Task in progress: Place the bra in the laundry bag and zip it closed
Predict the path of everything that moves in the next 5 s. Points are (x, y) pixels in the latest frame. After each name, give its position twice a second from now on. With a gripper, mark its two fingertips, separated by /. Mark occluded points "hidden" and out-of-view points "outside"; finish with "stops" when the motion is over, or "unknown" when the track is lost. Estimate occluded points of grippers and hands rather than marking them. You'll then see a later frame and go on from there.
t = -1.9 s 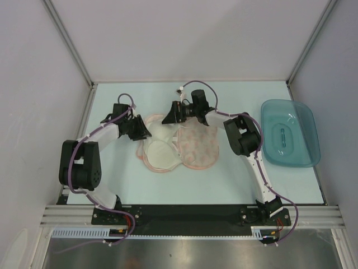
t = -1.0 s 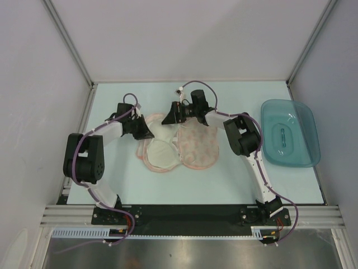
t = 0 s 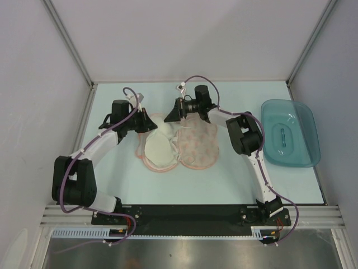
robot's left gripper: (157, 127)/(157, 127) (158, 127)/(158, 127) (159, 127)/(159, 127) (162, 130)/(162, 130) (163, 133)/(163, 133) (163, 133)/(163, 133) (162, 133)/(162, 133) (162, 132)/(162, 132) (165, 135)/(165, 135) (169, 137)/(169, 137) (170, 138)/(175, 135)
robot's right gripper: (165, 121)/(168, 118) (166, 120)/(167, 118) (168, 125)/(167, 125) (171, 121)/(172, 117) (175, 118)/(174, 113) (173, 125)/(170, 123) (174, 131)/(173, 130) (169, 119)/(169, 119) (167, 125)/(167, 125) stops

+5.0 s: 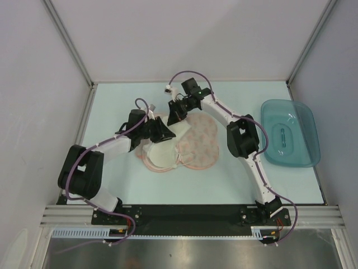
white bra: (166, 143) (167, 143) (168, 142) (173, 140) (182, 130) (187, 125) (177, 135) (168, 138) (166, 141) stops
robot's left gripper: (172, 137)/(175, 135) (146, 140)/(160, 135) (145, 157)/(156, 152) (155, 153)/(155, 153) (175, 141)/(175, 141) (189, 136)/(189, 136) (172, 151)/(172, 151) (159, 154)/(159, 154) (154, 159)/(154, 159) (151, 157)/(151, 157) (151, 160)/(151, 160)
robot's right gripper: (168, 125)/(168, 125) (171, 126)/(171, 126) (171, 125)/(171, 125) (172, 125)/(172, 125) (178, 114)/(178, 114) (188, 104)/(188, 104) (173, 119)/(173, 119) (166, 121)/(166, 121) (165, 126)/(165, 126) (160, 124)/(160, 124) (159, 126)/(163, 125)

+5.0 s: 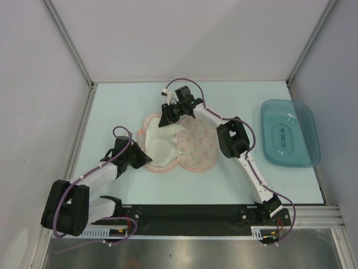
white bra: (163, 141) (163, 140) (163, 140) (164, 140) (164, 140) (165, 140) (171, 142) (180, 144) (178, 145) hidden hidden
pink patterned laundry bag: (178, 142) (178, 142) (178, 142) (179, 142) (179, 142) (180, 142) (186, 144) (191, 145) (178, 144) stops
robot's left gripper: (151, 160)/(151, 160) (140, 150)/(152, 143) (132, 140)/(143, 132) (138, 139)/(148, 132) (140, 133)/(150, 128) (163, 136)/(170, 135) (152, 131)/(161, 129) (150, 141)/(158, 137) (145, 145)/(154, 140) (136, 141)/(146, 134) (159, 142)/(166, 141)
robot's right gripper: (160, 126)/(162, 125) (164, 111)/(178, 108) (201, 135)/(214, 137) (206, 148)/(215, 151) (211, 142)/(224, 145) (213, 147)/(218, 148) (225, 151)/(225, 151) (227, 148)/(227, 148) (191, 132)/(191, 132) (160, 145)/(171, 144) (197, 143)/(209, 147)

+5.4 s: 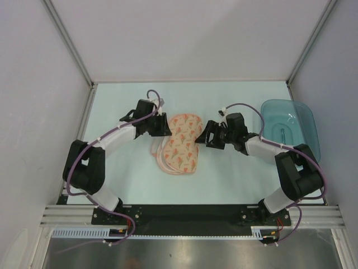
pink patterned laundry bag: (179, 144) (179, 144) (179, 144) (178, 144) (175, 143) (173, 143) (172, 142) (173, 143) (172, 140) (172, 139) (179, 136)
robot's left gripper: (166, 134)/(171, 134) (167, 138)/(169, 138) (171, 137)/(171, 137) (168, 133)/(168, 133) (158, 134)/(158, 134) (155, 138)/(155, 138) (150, 136)/(158, 137) (164, 154)/(171, 156) (175, 170)/(181, 173) (171, 168)/(177, 170) (175, 165)/(181, 166)
robot's right gripper: (196, 141)/(206, 145) (192, 151)/(203, 153) (187, 155)/(199, 155) (191, 155)/(202, 157) (187, 155)/(197, 159) (180, 151)/(187, 155) (178, 149)/(179, 151) (178, 151)/(179, 153) (175, 146)/(177, 150) (177, 146)/(179, 150) (192, 153)/(193, 156)

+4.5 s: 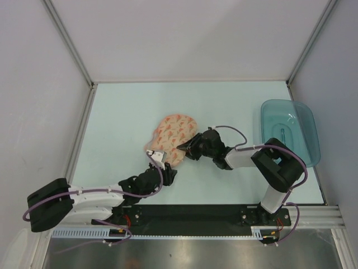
pink patterned laundry bag: (172, 139) (180, 136) (183, 134) (181, 135) (180, 134) (180, 134) (180, 133) (180, 132) (182, 133) (181, 133) (182, 140)
robot's left gripper: (171, 168)/(176, 170) (176, 164)/(181, 165) (171, 165)/(178, 167) (171, 173)/(177, 175) (176, 170)/(182, 172) (177, 166)/(184, 168) (178, 158)/(184, 158) (179, 155)/(179, 155) (176, 159)/(176, 159) (173, 162)/(173, 162) (186, 173)/(186, 173)
robot's right gripper: (178, 147)/(180, 150) (192, 153)/(193, 156) (196, 144)/(202, 154) (192, 142)/(201, 149) (182, 145)/(185, 148) (178, 146)/(179, 149) (176, 146)/(177, 148) (177, 147)/(177, 148) (182, 146)/(182, 147) (187, 144)/(188, 145) (193, 147)/(202, 156)

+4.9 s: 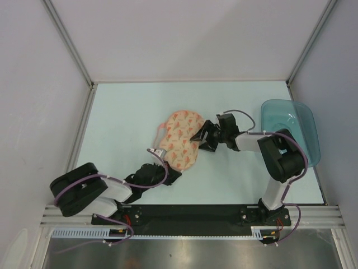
pink patterned laundry bag: (181, 140) (184, 140) (192, 139) (190, 140) (190, 142) (190, 144) (187, 143) (182, 142) (182, 148) (185, 151) (188, 152)
robot's left gripper: (181, 173)/(181, 173) (192, 172)/(192, 172) (188, 170)/(188, 170) (184, 171)/(184, 171) (187, 173)/(187, 173) (193, 175)/(193, 175) (185, 167)/(185, 167) (182, 168)/(182, 168) (190, 173)/(190, 173) (195, 176)/(195, 176) (181, 171)/(181, 171)
robot's right gripper: (191, 140)/(198, 147) (188, 156)/(194, 164) (202, 157)/(202, 158) (201, 148)/(205, 152) (201, 162)/(210, 171) (199, 161)/(204, 167) (208, 161)/(208, 161) (203, 152)/(204, 154) (206, 160)/(213, 169) (205, 165)/(208, 170) (215, 162)/(215, 162)

